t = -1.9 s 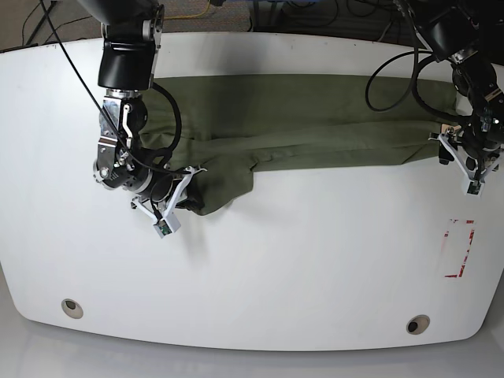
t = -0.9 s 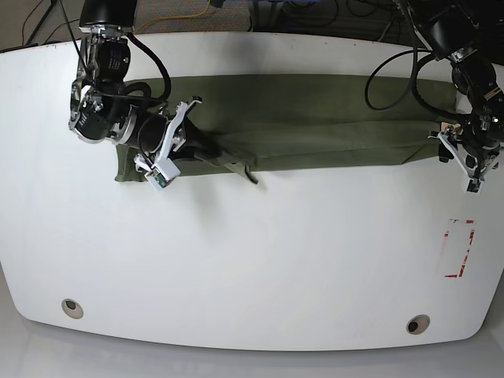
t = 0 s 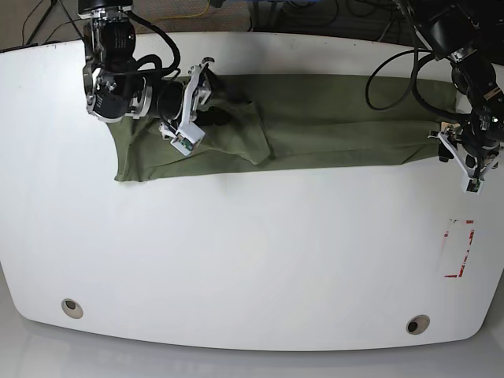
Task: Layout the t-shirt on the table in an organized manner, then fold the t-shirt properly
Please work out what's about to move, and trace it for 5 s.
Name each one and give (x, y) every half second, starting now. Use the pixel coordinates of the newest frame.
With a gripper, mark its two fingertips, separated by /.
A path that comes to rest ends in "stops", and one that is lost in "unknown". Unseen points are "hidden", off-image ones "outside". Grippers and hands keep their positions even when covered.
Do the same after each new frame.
olive green t-shirt: (277, 124) (277, 124) (277, 124) (277, 124) (258, 147) (244, 153) (241, 153) (240, 153) stops
robot's left gripper: (465, 168)/(443, 163) (464, 164)/(442, 159) (468, 142)/(448, 138) (444, 132)/(431, 129) (416, 162)/(403, 159) (410, 170)/(397, 165) (454, 184)/(427, 179) (436, 160)/(413, 160) (427, 161)/(406, 163) (395, 164)/(386, 164) (396, 161)/(394, 161)
robot's right gripper: (244, 103)/(231, 120) (235, 103)/(209, 132) (192, 126)/(187, 129) (191, 128)/(184, 133) (162, 147)/(155, 149) (142, 150)/(135, 152) (141, 153)/(135, 155) (141, 153)/(135, 155) (141, 153)/(135, 155) (145, 154)/(138, 155) (146, 155)/(139, 156)

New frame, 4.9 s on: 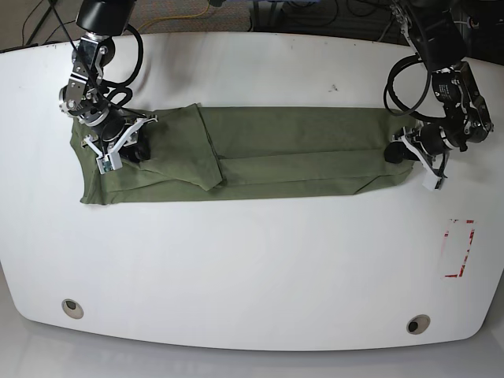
olive green t-shirt: (240, 154) (226, 157) (215, 159) (207, 159) stops
robot's left gripper: (393, 163)/(391, 162) (380, 182)/(377, 180) (313, 172)/(310, 169) (284, 181)/(281, 178) (281, 186)/(278, 183) (267, 199)/(252, 187) (259, 208)/(238, 191) (312, 195)/(291, 184) (310, 180)/(290, 170) (293, 174)/(290, 172) (271, 168)/(268, 165)
robot's right gripper: (146, 154)/(139, 156) (148, 155)/(141, 156) (148, 156)/(141, 158) (148, 156)/(141, 157) (148, 156)/(141, 158) (148, 156)/(141, 158) (148, 156)/(141, 157) (150, 155)/(143, 157) (156, 156)/(149, 158) stops

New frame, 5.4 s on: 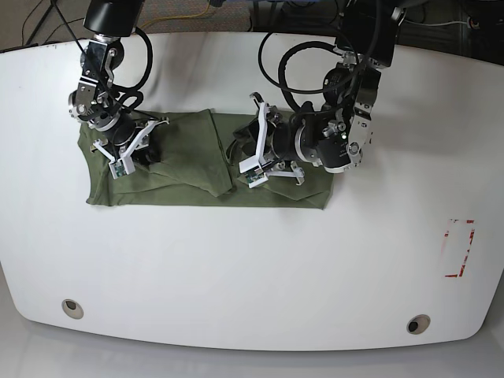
robot's left gripper: (243, 152)/(236, 140) (255, 184)/(240, 163) (259, 199)/(242, 183) (250, 190)/(234, 175) (249, 179)/(245, 174) (250, 188)/(250, 187) (255, 204)/(254, 203) (247, 208)/(246, 207) (238, 208)/(238, 207) (238, 210)/(235, 206) (272, 242)/(247, 223)

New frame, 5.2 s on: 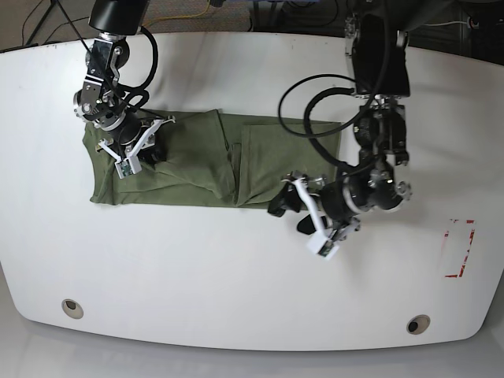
olive green t-shirt: (210, 161) (210, 160) (210, 160) (209, 161) (210, 160) (210, 160) (214, 159) (216, 159) (218, 159) (220, 164) (227, 167)
robot's left gripper: (298, 232)/(274, 217) (332, 192)/(328, 190) (329, 182)/(324, 180) (324, 179)/(319, 177) (329, 177)/(325, 175) (329, 175)/(324, 173) (335, 175)/(330, 172) (335, 175)/(331, 172) (333, 173)/(329, 171) (317, 170)/(312, 167) (309, 169)/(305, 166)
robot's right gripper: (162, 156)/(155, 158) (161, 156)/(154, 158) (162, 156)/(155, 158) (163, 151)/(134, 161) (114, 173)/(71, 176) (104, 166)/(72, 159) (113, 163)/(87, 153) (138, 169)/(111, 162) (123, 161)/(120, 160) (122, 181)/(119, 181) (200, 186)/(195, 188)

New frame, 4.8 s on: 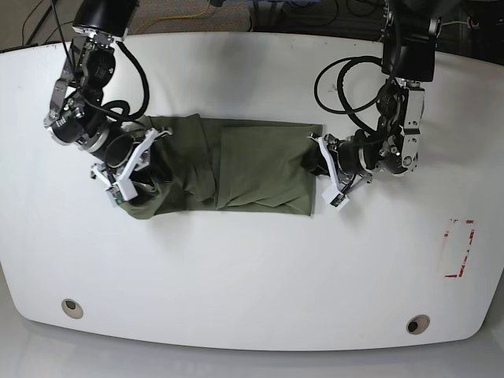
olive green t-shirt: (221, 166) (234, 168) (248, 170) (250, 171) (246, 169) stops
robot's left gripper: (309, 169)/(305, 167) (308, 168)/(304, 166) (308, 168)/(304, 165) (306, 168)/(301, 166) (299, 167)/(295, 165) (297, 167)/(293, 165) (305, 175)/(291, 168) (353, 217)/(340, 214) (416, 220)/(404, 219) (427, 199)/(415, 198) (425, 193)/(413, 192)
robot's right gripper: (171, 183)/(167, 185) (234, 191)/(230, 194) (255, 189)/(251, 192) (256, 186)/(252, 189) (266, 182)/(249, 194) (278, 168)/(238, 197) (255, 161)/(222, 185) (270, 141)/(241, 165) (273, 134)/(246, 154) (272, 146)/(244, 168) (261, 146)/(232, 166)

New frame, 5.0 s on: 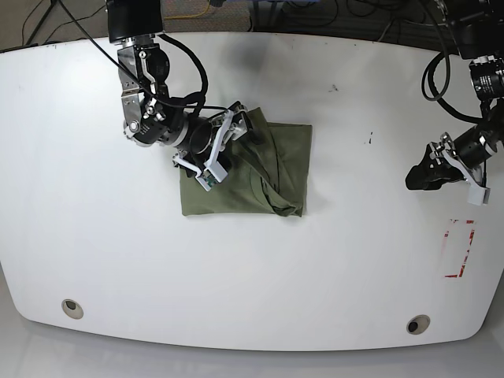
olive green t-shirt: (245, 165) (245, 165) (245, 165) (245, 165) (245, 166) (246, 167) (251, 167) (256, 168) stops
robot's left gripper: (425, 193)/(413, 192) (425, 194)/(412, 193) (424, 193)/(412, 192) (425, 193)/(413, 192) (425, 193)/(413, 192) (425, 193)/(413, 192) (424, 187)/(411, 186) (422, 182)/(410, 181) (410, 184)/(397, 182) (324, 189)/(310, 174) (273, 152)/(265, 141)
robot's right gripper: (261, 146)/(232, 166) (255, 146)/(240, 157) (265, 153)/(252, 161) (264, 153)/(254, 159) (259, 153)/(256, 154) (270, 163)/(268, 165) (287, 176)/(285, 177) (315, 173)/(300, 184) (319, 176)/(289, 202) (241, 198)/(232, 204) (218, 214)/(213, 217)

